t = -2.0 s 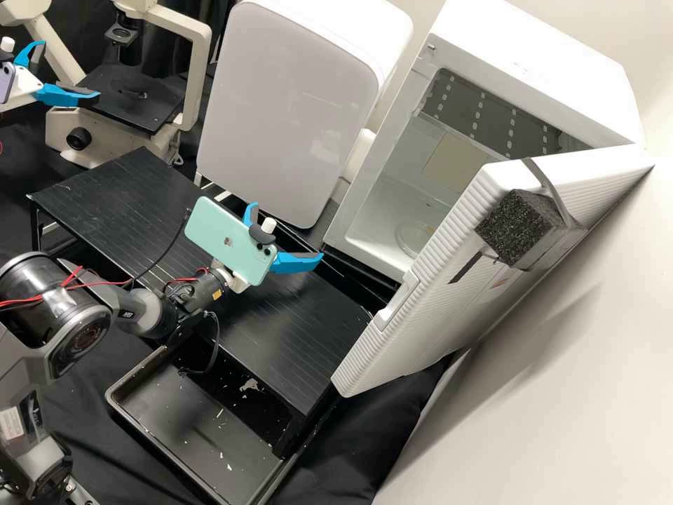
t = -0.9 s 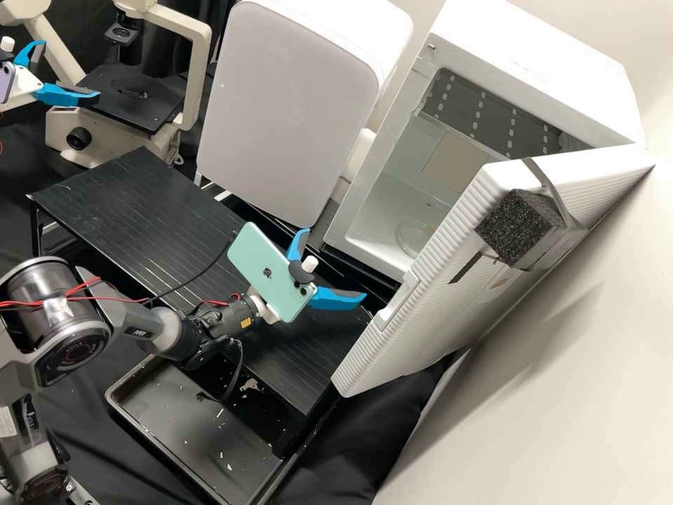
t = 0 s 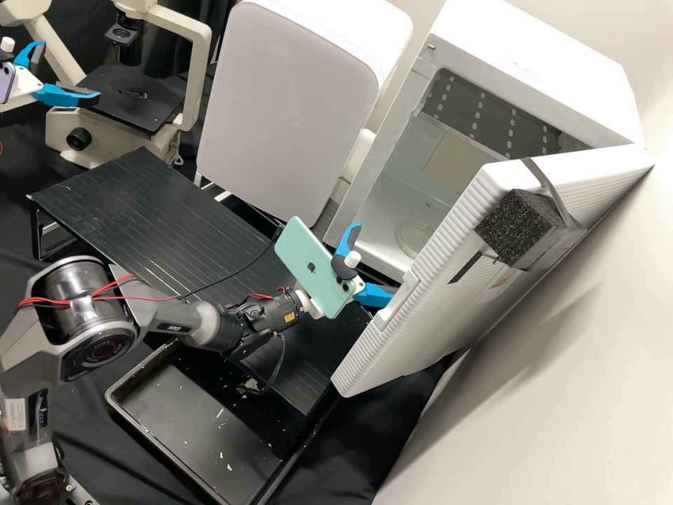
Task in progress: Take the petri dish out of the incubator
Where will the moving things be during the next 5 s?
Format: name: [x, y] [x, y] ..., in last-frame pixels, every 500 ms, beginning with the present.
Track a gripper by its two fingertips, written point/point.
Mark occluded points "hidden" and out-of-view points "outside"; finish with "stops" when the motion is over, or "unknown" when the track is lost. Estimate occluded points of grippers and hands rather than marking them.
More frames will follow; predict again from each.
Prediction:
right gripper: [361, 223]/[414, 296] [376, 210]/[426, 275] [391, 211]/[440, 271] [387, 212]/[438, 270] [383, 209]/[434, 264] [385, 206]/[436, 260] [381, 203]/[434, 258] [388, 209]/[436, 267] [382, 205]/[435, 260] [385, 206]/[432, 255] [392, 210]/[429, 250]

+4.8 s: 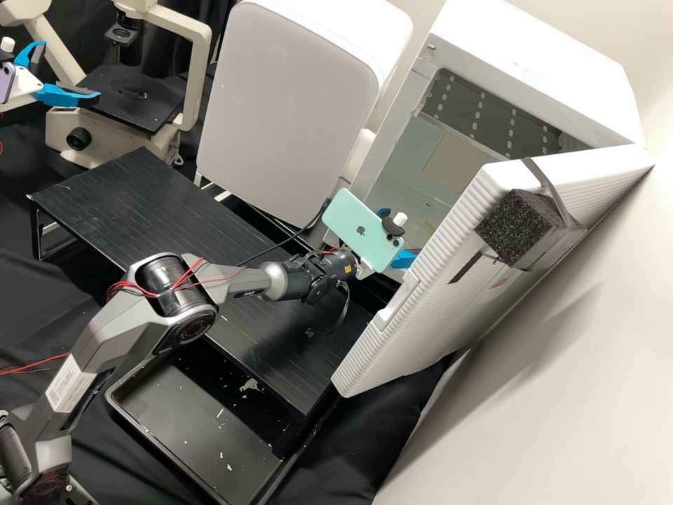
clear petri dish: [416, 238] [414, 234] [412, 230] [405, 232] [397, 233] [392, 233] [391, 232] [373, 237] [350, 244] [339, 222] [324, 218]
clear petri dish lid: [417, 235] [415, 230] [413, 228] [406, 230] [398, 231] [393, 231] [392, 230] [374, 234] [352, 241] [341, 219] [325, 214]
right gripper: [389, 208]/[430, 251] [395, 213]/[427, 247] [399, 213]/[427, 245] [390, 214]/[420, 247] [382, 215]/[414, 248] [375, 215]/[410, 249] [373, 212]/[408, 248] [354, 217]/[390, 253] [332, 223]/[367, 261] [318, 203]/[358, 239] [302, 204]/[343, 235]

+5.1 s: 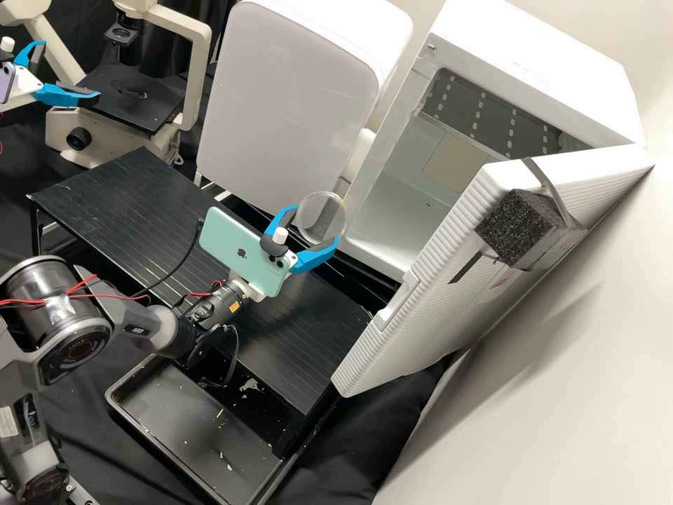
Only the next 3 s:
clear petri dish: [321, 218] [287, 243] [277, 247] [288, 241] [288, 245] [290, 247] [293, 247]
clear petri dish lid: [322, 215] [288, 239] [289, 243] [293, 237] [319, 235] hidden hidden
right gripper: [299, 205]/[340, 236] [264, 237]/[308, 258] [253, 238]/[298, 262] [265, 230]/[308, 256] [287, 228]/[329, 249] [291, 226]/[329, 244] [291, 222]/[324, 240]

